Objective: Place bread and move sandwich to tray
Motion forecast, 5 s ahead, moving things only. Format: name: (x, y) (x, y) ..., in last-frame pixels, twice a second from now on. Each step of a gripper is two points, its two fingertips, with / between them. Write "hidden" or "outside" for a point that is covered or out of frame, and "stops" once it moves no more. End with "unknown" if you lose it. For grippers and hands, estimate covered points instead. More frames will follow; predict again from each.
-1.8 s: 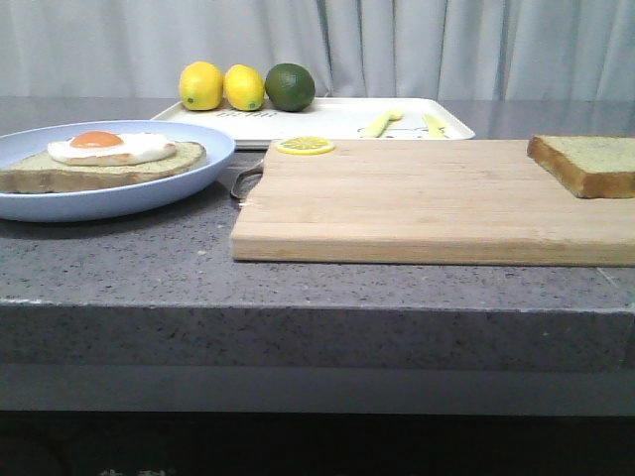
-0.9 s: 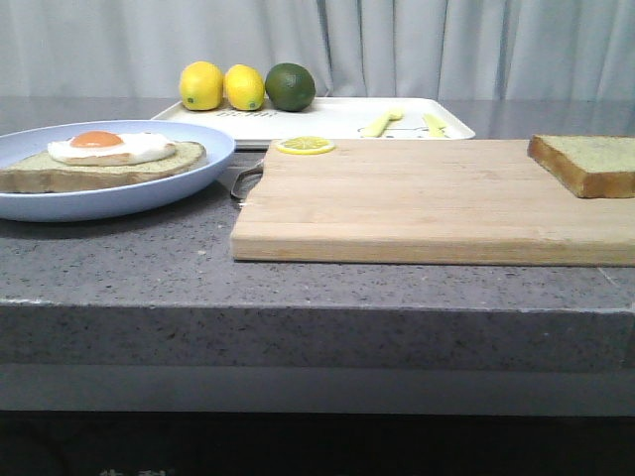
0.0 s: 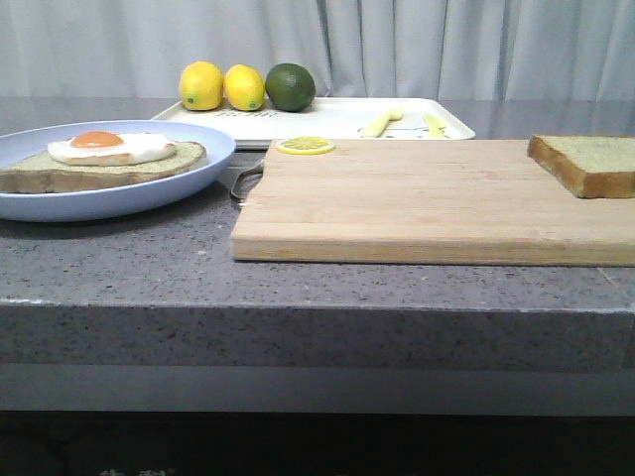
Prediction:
plain bread slice: (603, 166) (603, 166) (603, 166) (603, 166) (603, 166) (603, 166) (603, 166) (603, 166) (599, 160) (591, 141) (448, 27)

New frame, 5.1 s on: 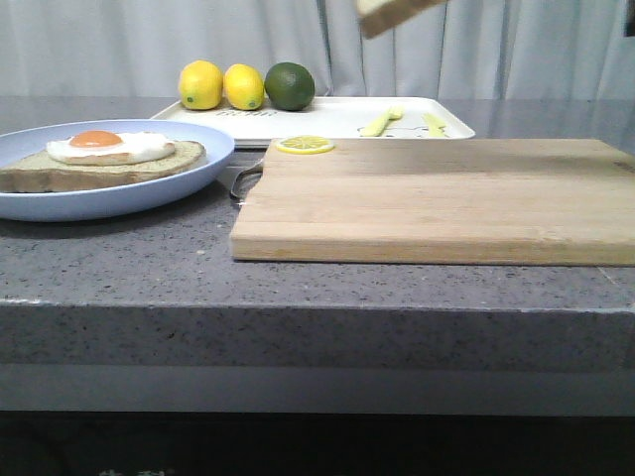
plain bread slice: (415, 2) (128, 46) (75, 84) (79, 92) (87, 102) (97, 112) (101, 122) (102, 127) stops
right gripper: outside (189, 1)/(211, 3) (110, 36)/(134, 60) (112, 50)/(136, 71) (130, 44)/(172, 71) (151, 34)/(217, 68) outside outside outside outside outside

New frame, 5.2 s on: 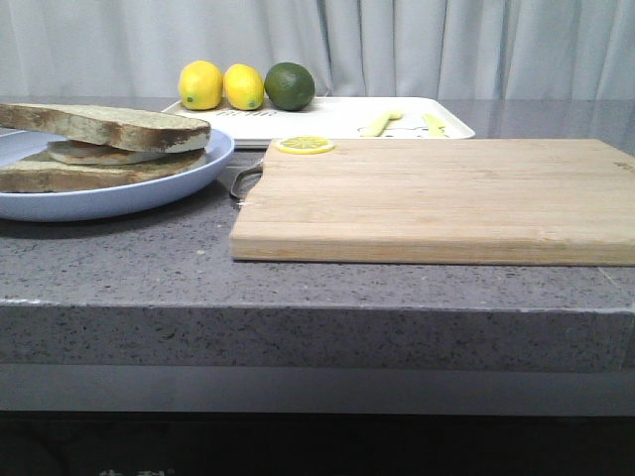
plain bread slice: (102, 127) (102, 127) (102, 127) (106, 124) (149, 40) (230, 24) (255, 68) (260, 84) stops
light blue plate: (94, 172) (94, 172) (94, 172) (98, 169) (134, 85) (220, 65) (243, 103) (245, 116) stops
bread slice with egg: (99, 169) (99, 169) (99, 169) (103, 167) (143, 82) (227, 63) (249, 100) (250, 112) stops
fried egg: (111, 148) (111, 148) (111, 148) (114, 146) (150, 63) (232, 46) (254, 86) (256, 100) stops
left gripper: outside outside outside outside (51, 58)/(42, 71) (137, 63)/(127, 73) (172, 90)/(154, 104) (183, 87)/(149, 112) outside outside outside

